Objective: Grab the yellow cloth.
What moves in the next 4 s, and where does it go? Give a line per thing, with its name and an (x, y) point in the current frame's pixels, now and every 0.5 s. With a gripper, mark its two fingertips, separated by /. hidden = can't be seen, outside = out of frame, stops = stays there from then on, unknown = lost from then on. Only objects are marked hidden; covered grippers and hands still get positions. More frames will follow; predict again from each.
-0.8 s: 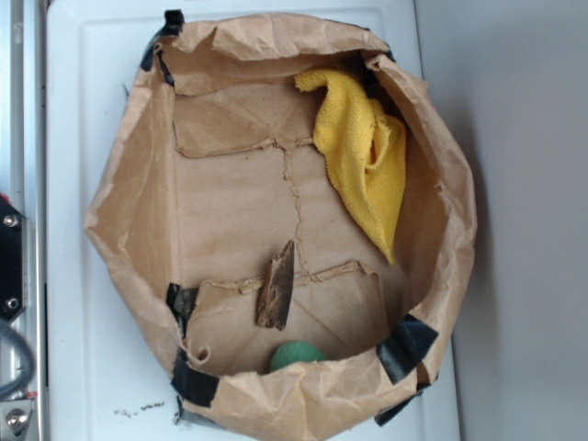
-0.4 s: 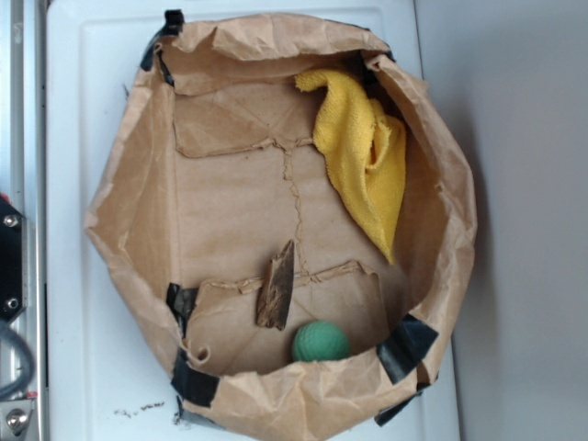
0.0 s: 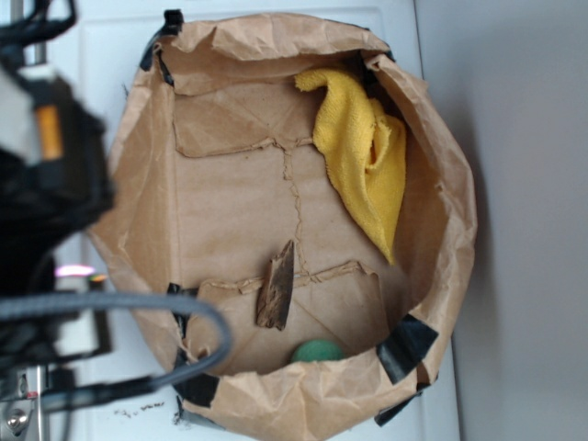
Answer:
yellow cloth: (362, 154) (362, 154) (362, 154) (363, 155) (365, 157) (368, 159) (374, 163) (381, 167) (368, 179)
brown wood piece: (277, 287) (277, 287) (277, 287) (277, 287) (278, 286) (279, 286) (280, 286) (289, 290) (310, 300)
brown paper bag: (284, 225) (284, 225) (284, 225) (285, 223) (289, 224) (293, 225) (295, 227) (297, 229) (291, 229)
black robot gripper: outside outside (280, 194)/(280, 104) (289, 172)/(289, 96) (331, 161)/(331, 88) (374, 150)/(374, 80) (388, 162)/(388, 98) (394, 175)/(394, 127) (376, 168)/(376, 151)

